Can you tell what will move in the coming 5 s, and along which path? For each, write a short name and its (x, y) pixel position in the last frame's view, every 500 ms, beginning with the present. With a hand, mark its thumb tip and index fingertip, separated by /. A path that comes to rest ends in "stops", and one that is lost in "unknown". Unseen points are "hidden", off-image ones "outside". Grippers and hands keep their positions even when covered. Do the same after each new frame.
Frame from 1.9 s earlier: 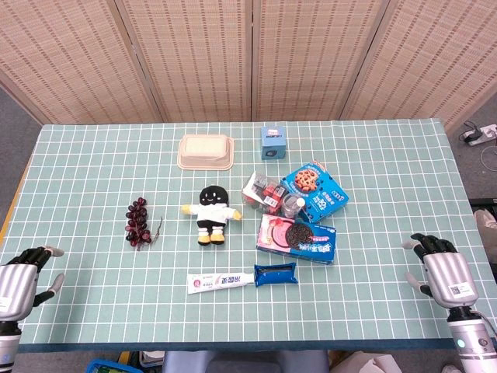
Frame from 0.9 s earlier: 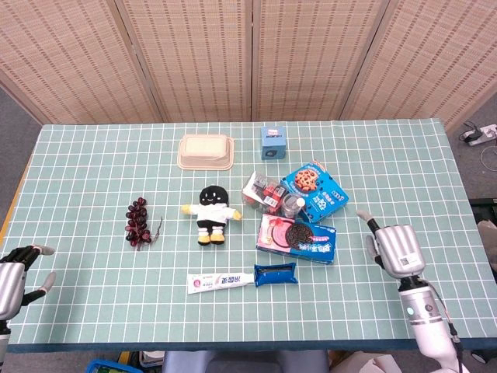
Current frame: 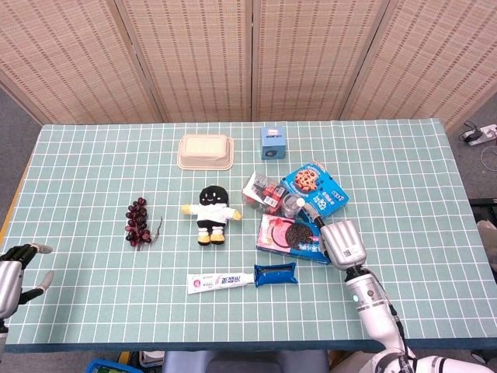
clear test tube with white cap: (294, 207) (292, 207) (289, 205) (290, 206) (290, 206) (290, 206) (293, 205) (293, 204) (286, 207) (277, 214) (277, 221)
right robot hand: (321, 237)/(304, 205) (313, 236)/(299, 204) (307, 234)/(292, 203) (314, 233)/(305, 196) (304, 224)/(301, 190) (292, 216)/(289, 196) (289, 209)/(289, 198) (288, 205)/(288, 198) (281, 211)/(280, 202) (275, 221)/(274, 208) (275, 227)/(273, 213)

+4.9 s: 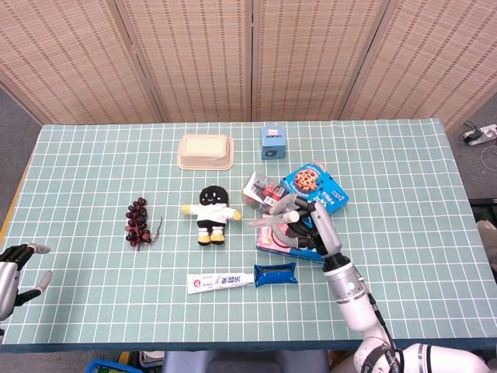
clear test tube with white cap: (274, 220) (287, 225) (283, 222) (295, 225) (287, 229) (289, 230) (286, 233) (288, 236) stops
right robot hand: (273, 225)/(271, 212) (285, 232)/(280, 214) (280, 228)/(279, 215) (287, 231)/(285, 218) (283, 235)/(281, 222) (285, 236)/(283, 224) (284, 238)/(282, 226) (286, 241)/(282, 228) (281, 240)/(279, 229) (280, 242)/(278, 230) (285, 244)/(281, 229)

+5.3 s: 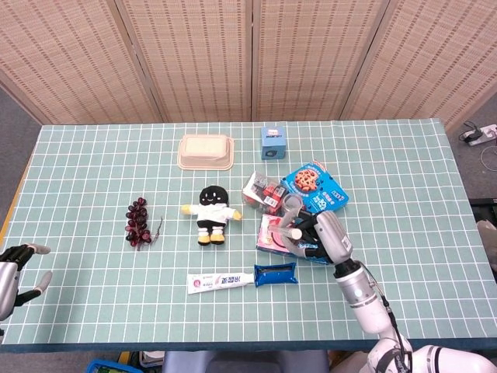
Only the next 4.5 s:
clear test tube with white cap: (285, 231) (301, 208) (312, 198) (308, 197) (303, 199) (301, 203) stops
left robot hand: (50, 273)/(49, 250) (50, 273)/(49, 250) (50, 273)/(49, 250) (49, 273)/(48, 250) (47, 273)/(47, 250) (47, 273)/(47, 250) (48, 273)/(47, 250) (50, 273)/(50, 251) (55, 275)/(55, 253) (59, 277)/(59, 254)
right robot hand: (282, 235)/(280, 225) (297, 214)/(297, 202) (312, 202)/(313, 191) (309, 202)/(309, 191) (301, 200)/(302, 192) (300, 205)/(298, 196) (295, 212)/(296, 191) (303, 222)/(308, 180) (346, 241)/(349, 197) (387, 260)/(391, 221)

